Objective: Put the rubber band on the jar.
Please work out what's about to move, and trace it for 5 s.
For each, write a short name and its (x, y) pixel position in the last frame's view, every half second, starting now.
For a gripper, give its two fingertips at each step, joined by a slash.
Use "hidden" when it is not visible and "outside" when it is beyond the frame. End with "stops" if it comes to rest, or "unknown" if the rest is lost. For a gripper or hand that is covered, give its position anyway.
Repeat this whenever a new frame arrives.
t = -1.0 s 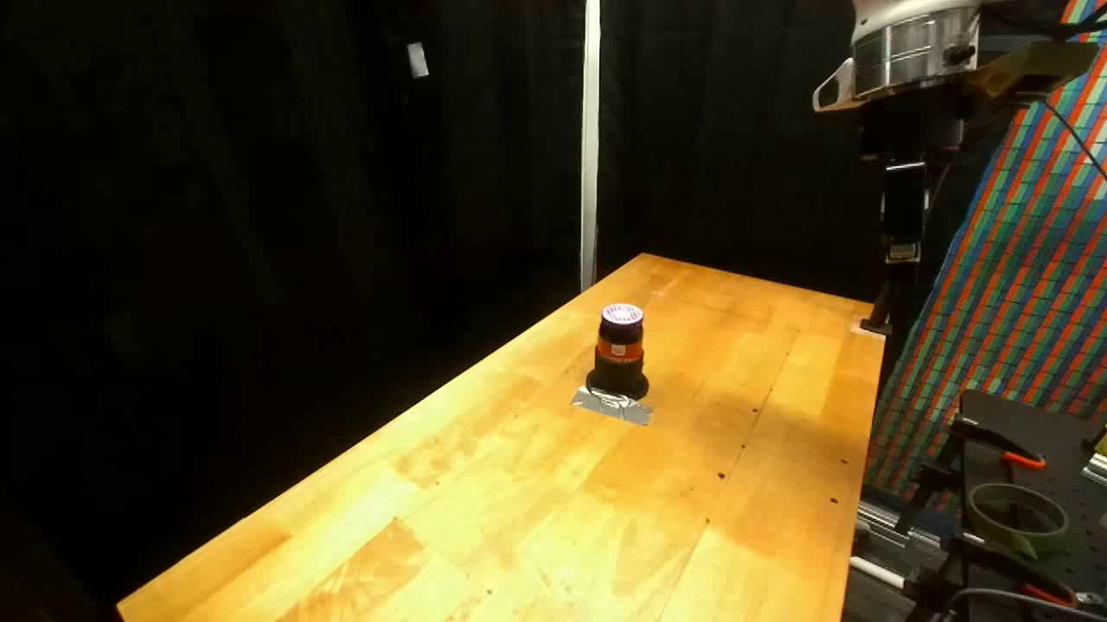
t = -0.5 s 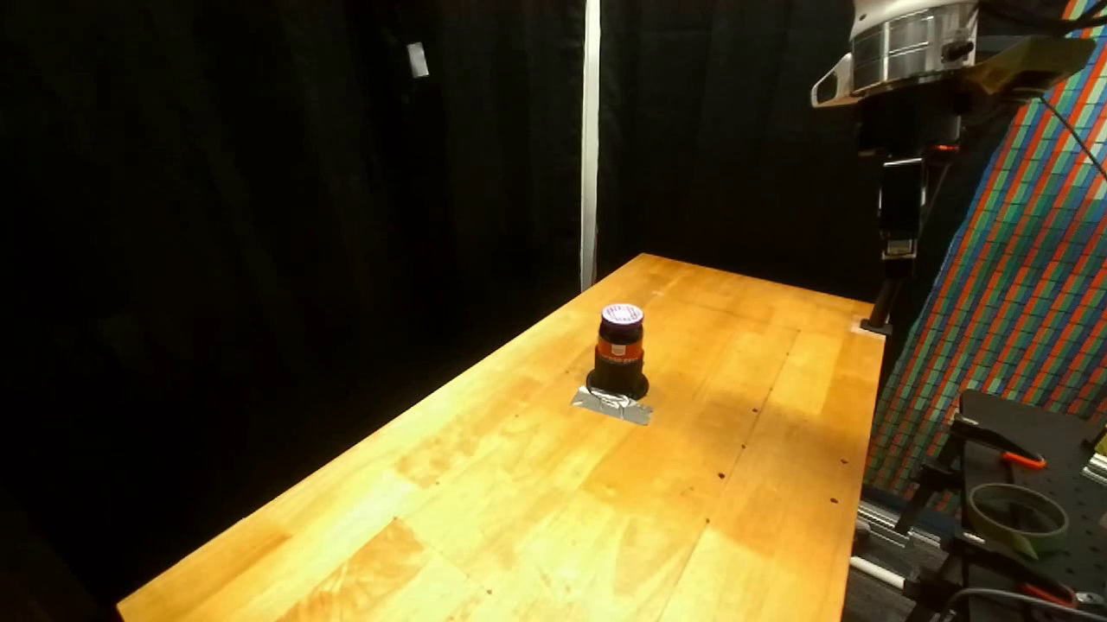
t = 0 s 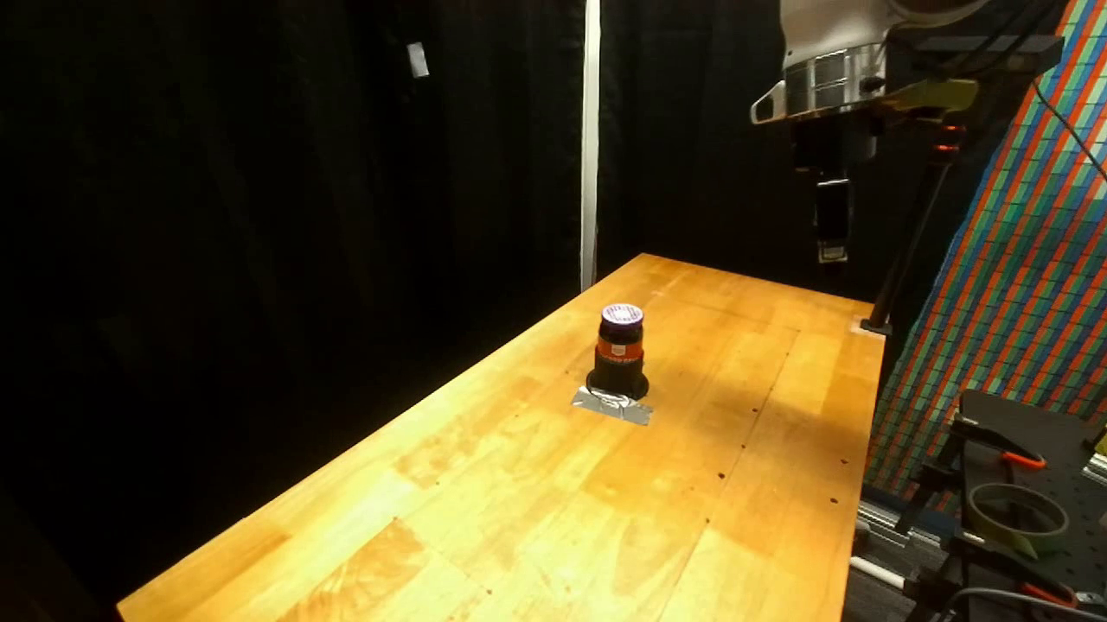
thin rubber band: (832, 252) (715, 270) (637, 285) (611, 305) (604, 312) (616, 317) (629, 318) (632, 320) (634, 321) (640, 323) (643, 325)
gripper: (833, 256)/(834, 277) (715, 267)/(711, 287) (645, 282)/(634, 300) (620, 303)/(607, 321) (612, 310)/(599, 330) (634, 313)/(625, 336) (647, 311)/(640, 336) (647, 310)/(640, 335) (660, 311)/(654, 336) (672, 326)/(670, 342) (680, 340)/(680, 343)

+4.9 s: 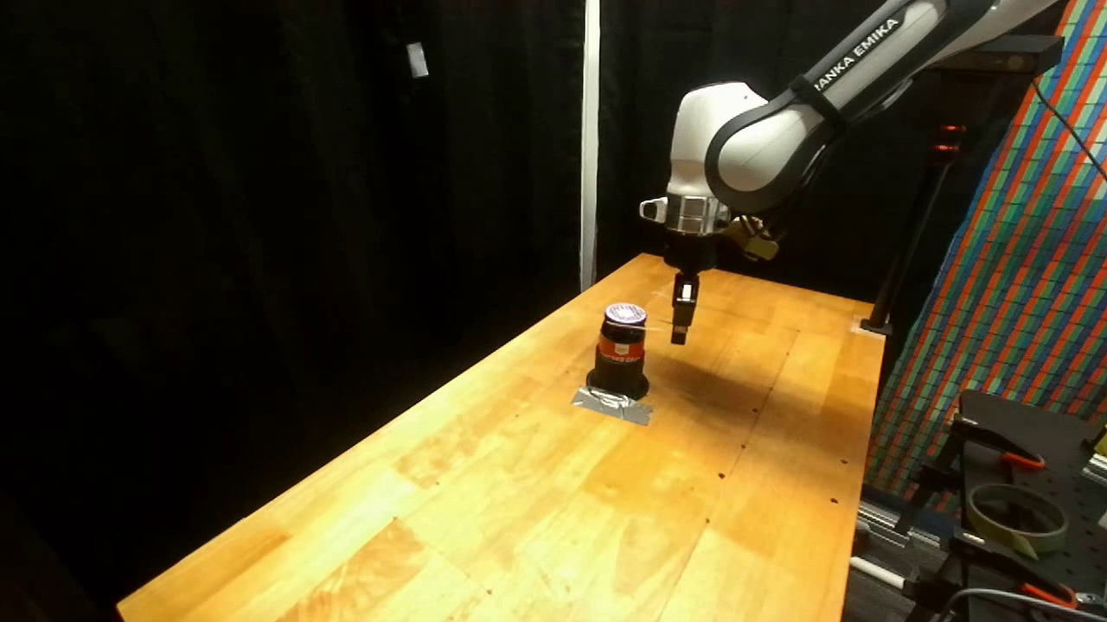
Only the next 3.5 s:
thin rubber band: (643, 325) (642, 326) (641, 327) (647, 327) (651, 327) (628, 327) stops
gripper: (678, 339)/(678, 343) (673, 343)/(673, 348) (667, 339)/(666, 344) (682, 335)/(682, 341) (697, 331)/(697, 337) (668, 288)/(667, 293) (696, 309)/(694, 320) (735, 289)/(726, 318)

